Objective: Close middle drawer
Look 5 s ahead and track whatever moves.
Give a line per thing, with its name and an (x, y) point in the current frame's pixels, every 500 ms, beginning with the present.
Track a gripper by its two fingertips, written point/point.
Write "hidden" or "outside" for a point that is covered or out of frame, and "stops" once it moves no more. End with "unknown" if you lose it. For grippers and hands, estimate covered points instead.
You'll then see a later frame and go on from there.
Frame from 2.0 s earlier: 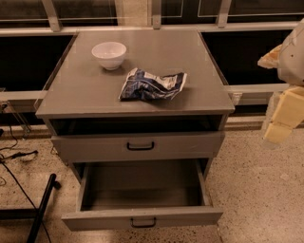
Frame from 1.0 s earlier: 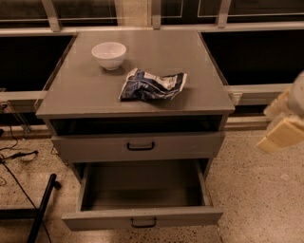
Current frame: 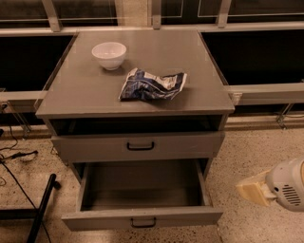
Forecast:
robot gripper: (237, 185)/(238, 189) (233, 187)/(234, 191) (224, 194)/(225, 198) (215, 201)/(216, 204) (208, 207)/(209, 211) (202, 214)/(203, 217) (195, 219)/(195, 222) (191, 222)/(192, 225) (189, 224)/(189, 227) (187, 223)/(187, 226) (184, 218)/(184, 222)

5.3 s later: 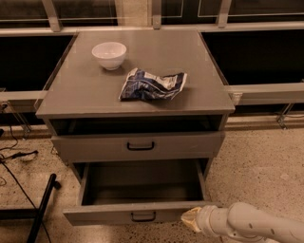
gray drawer with black handle: (143, 192) (143, 189) (142, 183) (142, 175) (142, 173) stops
robot gripper: (182, 215)/(182, 219) (179, 211)/(179, 214) (175, 203)/(175, 206) (171, 192)/(171, 195) (169, 187)/(169, 189) (166, 182)/(167, 185) (166, 183)/(167, 186) (167, 187)/(168, 190) (170, 192)/(170, 195) (169, 194)/(168, 200) (172, 189)/(166, 204)

